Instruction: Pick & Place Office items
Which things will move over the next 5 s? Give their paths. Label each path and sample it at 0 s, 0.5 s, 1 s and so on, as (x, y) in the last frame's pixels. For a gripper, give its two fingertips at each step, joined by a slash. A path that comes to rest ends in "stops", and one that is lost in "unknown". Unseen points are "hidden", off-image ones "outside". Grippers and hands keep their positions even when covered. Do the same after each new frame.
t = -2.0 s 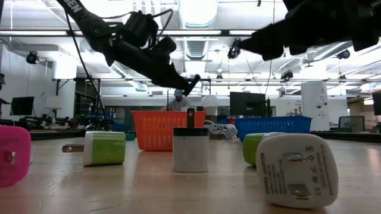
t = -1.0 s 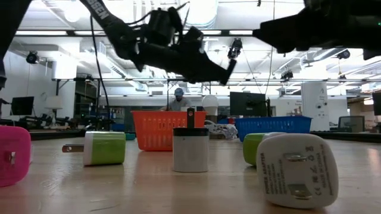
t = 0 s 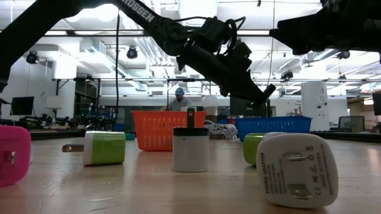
black flash drive: (265, 95) (259, 103) (255, 109) (251, 113) (250, 115) hidden hidden hidden hidden hidden hidden
blue plastic basket: (273, 129) (273, 129) (273, 129) (269, 129) (266, 130) stops
robot's left gripper: (261, 99)/(264, 98) (254, 108)/(257, 108) (250, 112)/(254, 112) (247, 117)/(250, 117) (247, 119)/(250, 119) (249, 116)/(254, 116) (255, 104)/(259, 103) (229, 67)/(231, 63) (175, 60)/(175, 56) (157, 63)/(159, 59) (150, 67)/(151, 64)
robot's right gripper: (276, 25)/(269, 33) (276, 25)/(268, 33) (277, 23)/(269, 32) (277, 21)/(269, 30) (276, 21)/(269, 29) (276, 21)/(269, 30) (276, 23)/(268, 31) (280, 31)/(269, 41) (272, 36)/(257, 47) (260, 40)/(236, 57) (247, 65)/(216, 87)

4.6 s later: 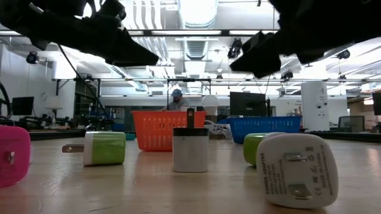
white charger with black rim: (190, 149) (190, 149) (190, 149) (190, 149) (190, 148) (190, 148) (190, 148) (184, 134) (141, 64) (141, 71) (162, 94)
robot's left gripper: (156, 62)/(158, 59) (150, 68)/(150, 65) (147, 60)/(147, 56) (139, 58)/(138, 52) stops
robot's right gripper: (258, 52)/(233, 69) (244, 59)/(211, 86) (218, 98)/(192, 114) (202, 110)/(184, 122) (200, 122)/(184, 131) (192, 147)/(179, 149) (189, 150)/(183, 150) (192, 152)/(185, 151) (136, 67)/(136, 75) (135, 67)/(138, 70) (154, 95)/(156, 95)

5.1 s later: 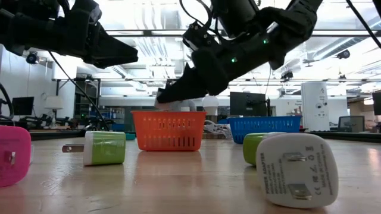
white charger with black rim: (166, 99) (170, 117) hidden hidden hidden hidden hidden hidden hidden hidden hidden
orange plastic basket: (168, 130) (169, 130) (172, 130) (177, 130) stops
robot's left gripper: (138, 59)/(137, 53) (138, 59)/(137, 53) (138, 59)/(137, 53) (138, 59)/(137, 53) (135, 70)/(135, 66) (123, 92)/(127, 92) (123, 107)/(125, 113) (125, 105)/(117, 118) (119, 117)/(108, 124) (130, 117)/(118, 122) (131, 131)/(115, 135)
robot's right gripper: (159, 98)/(161, 98) (174, 114)/(175, 114) (179, 121)/(180, 121) (176, 117)/(178, 119) (151, 60)/(154, 67) outside/(167, 6) outside/(215, 5) (260, 26)/(234, 35) (281, 48)/(248, 52) (279, 49)/(249, 54) (278, 49)/(249, 58)

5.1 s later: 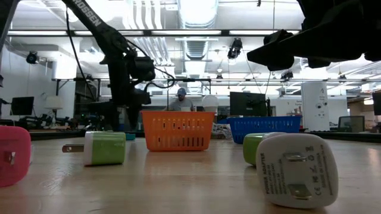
teal flash drive: (126, 137) (126, 137) (126, 137) (131, 133) (140, 126) (148, 119) (166, 95) (173, 85) (181, 76) (197, 71) (238, 83)
robot's left gripper: (134, 130)/(119, 134) (135, 129)/(121, 134) (132, 140)/(116, 143) (127, 141)/(118, 142) (127, 141)/(121, 142) (156, 124)/(153, 124) (166, 97)/(167, 95) (170, 70)/(171, 68) (174, 62)/(175, 60) (198, 73)/(200, 72) (238, 83)/(241, 81)
robot's right gripper: (277, 49)/(249, 58) (278, 48)/(249, 58) (278, 48)/(249, 58) (279, 52)/(250, 62) (277, 51)/(251, 60) (276, 52)/(251, 59) (274, 46)/(250, 54) (256, 39)/(239, 45) (246, 40)/(235, 45) (268, 47)/(257, 52) (271, 52)/(262, 56)

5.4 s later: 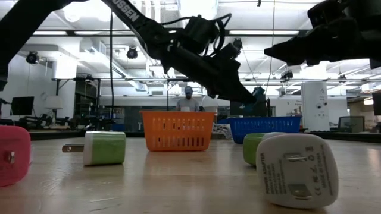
teal flash drive: (254, 99) (252, 105) (249, 108) hidden hidden hidden hidden hidden hidden hidden hidden
robot's left gripper: (251, 101)/(254, 100) (247, 107)/(251, 107) (244, 114)/(247, 114) (242, 118)/(246, 118) (244, 113)/(250, 112) (240, 82)/(243, 81) (195, 88)/(199, 85) (181, 106)/(186, 105) (184, 129)/(189, 128) (185, 135)/(190, 135) (184, 136)/(187, 136)
robot's right gripper: (272, 49)/(264, 53) (273, 45)/(265, 49) (273, 44)/(265, 48) (273, 44)/(265, 48) (272, 44)/(265, 49) (277, 44)/(267, 50) (274, 49)/(262, 56) (261, 56)/(250, 62) (264, 54)/(252, 60) stops

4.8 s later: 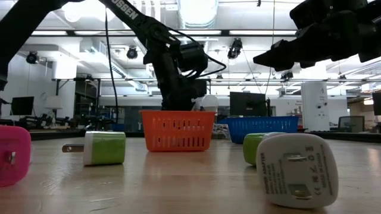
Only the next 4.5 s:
small pink charger: hidden hidden hidden hidden hidden hidden hidden (188, 83) (191, 74) (192, 73)
robot's left gripper: (185, 136)/(189, 136) (184, 135)/(186, 136) (183, 135)/(184, 136) (173, 136)/(174, 137) (173, 136)/(174, 137) (191, 120)/(193, 120) (192, 95)/(195, 94) (187, 83)/(189, 81) (191, 75)/(192, 74) (191, 75)/(192, 73)
robot's right gripper: (265, 55)/(253, 61) (265, 55)/(253, 61) (266, 56)/(254, 62) (266, 56)/(254, 62) (266, 56)/(254, 62) (267, 57)/(255, 63) (267, 55)/(254, 61) (264, 46)/(252, 52) (263, 42)/(251, 48) (269, 33)/(257, 40)

